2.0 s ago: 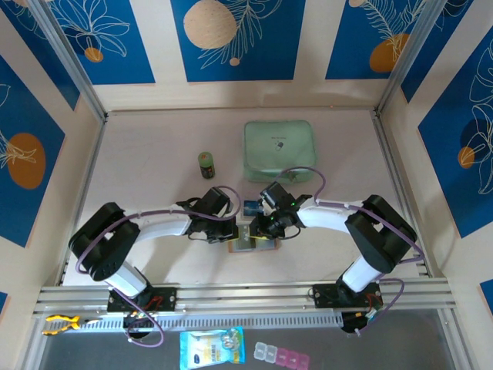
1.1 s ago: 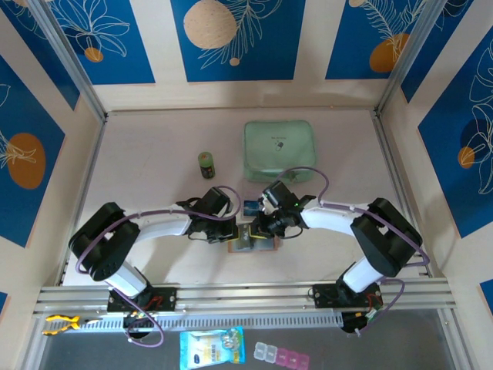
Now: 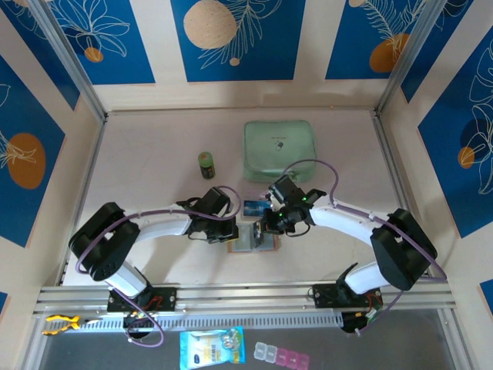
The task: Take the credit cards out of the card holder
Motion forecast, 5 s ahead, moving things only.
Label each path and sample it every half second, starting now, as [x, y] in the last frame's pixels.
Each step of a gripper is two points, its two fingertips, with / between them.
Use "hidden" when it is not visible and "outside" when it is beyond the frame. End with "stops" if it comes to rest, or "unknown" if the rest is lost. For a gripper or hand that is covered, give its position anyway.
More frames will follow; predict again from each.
black VIP card: [257, 234] [256, 234] [257, 232] [260, 226] [263, 217] [261, 196] [261, 185] [261, 181] [260, 184] stops
robot's left gripper: [238, 235]/[238, 235] [238, 235]/[238, 235] [238, 235]/[238, 235] [236, 233]/[236, 233] [231, 226]/[232, 226] [224, 229]/[226, 228] [222, 225]/[224, 225] [221, 223]/[223, 223] stops
robot's right gripper: [268, 225]/[269, 225] [266, 226]/[268, 227] [267, 226]/[267, 226] [272, 216]/[272, 216] [275, 212]/[275, 212] [274, 189]/[274, 189] [274, 173]/[274, 173] [275, 177]/[275, 177] [274, 177]/[274, 174] [270, 175]/[270, 175] [270, 175]/[270, 175]

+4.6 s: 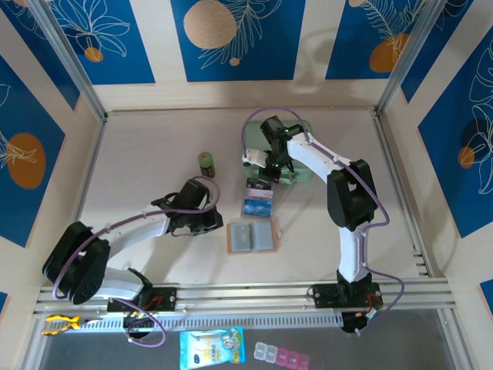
robot's left gripper: [219, 222]/[221, 222] [219, 223]/[220, 222] [219, 224]/[221, 223] [227, 224]/[228, 224] [230, 235]/[230, 235] [229, 238]/[229, 238] stops
robot's right gripper: [270, 175]/[270, 175] [269, 176]/[269, 176] [267, 176]/[267, 175] [263, 177]/[263, 177] [268, 196]/[268, 196] [256, 214]/[261, 215] [247, 221]/[254, 223] [245, 226]/[253, 228] [243, 229]/[251, 230] [243, 231]/[251, 232] [248, 233]/[256, 234]

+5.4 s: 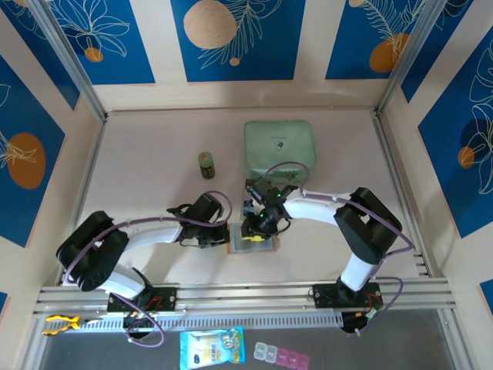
robot's left gripper: [229, 238]/[229, 238] [228, 234]/[230, 233] [234, 232]/[240, 230] [234, 234]/[241, 232] [233, 234]/[240, 232] [231, 235]/[231, 235] [230, 238]/[230, 238] [230, 238]/[230, 238] [227, 239]/[227, 239] [236, 224]/[240, 223] [237, 229]/[244, 226]

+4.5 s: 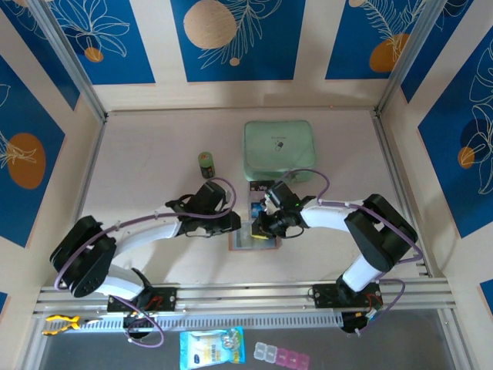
tan card holder with clear sleeves: [253, 235] [254, 234] [255, 234] [255, 234] [257, 234] [259, 234] [259, 234] [261, 235] [264, 237] [267, 239] [269, 240]
robot's left gripper: [236, 224]/[240, 223] [237, 229]/[244, 226] [240, 231]/[246, 229] [243, 231]/[246, 230] [246, 230]/[246, 230] [246, 231]/[246, 231] [246, 233]/[246, 233] [249, 237]/[250, 237] [254, 237]/[255, 237] [247, 237]/[247, 237] [247, 238]/[247, 238]
robot's right gripper: [258, 228]/[260, 229] [259, 227]/[261, 228] [258, 227]/[260, 227] [258, 226]/[260, 227] [258, 226]/[260, 227] [268, 214]/[273, 217] [286, 227]/[295, 230] [296, 233]/[304, 236] [294, 231]/[300, 233] [267, 232]/[271, 233] [263, 232]/[266, 233]

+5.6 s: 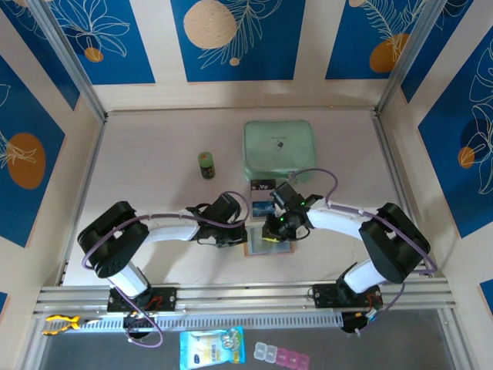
robot's left gripper: [246, 238]/[246, 238] [245, 237]/[245, 237] [251, 226]/[256, 225] [255, 233]/[262, 231] [258, 233]/[263, 232] [266, 228]/[273, 226] [275, 230]/[285, 227] [277, 233]/[289, 230] [269, 225]/[281, 223] [245, 238]/[250, 236] [251, 235]/[252, 235]
robot's right gripper: [271, 231]/[273, 232] [275, 233]/[278, 234] [275, 233]/[277, 234] [273, 233]/[276, 234] [275, 232]/[278, 234] [284, 219]/[289, 221] [299, 215]/[304, 218] [304, 215]/[310, 218] [292, 215]/[297, 217] [278, 227]/[281, 228] [271, 232]/[274, 233]

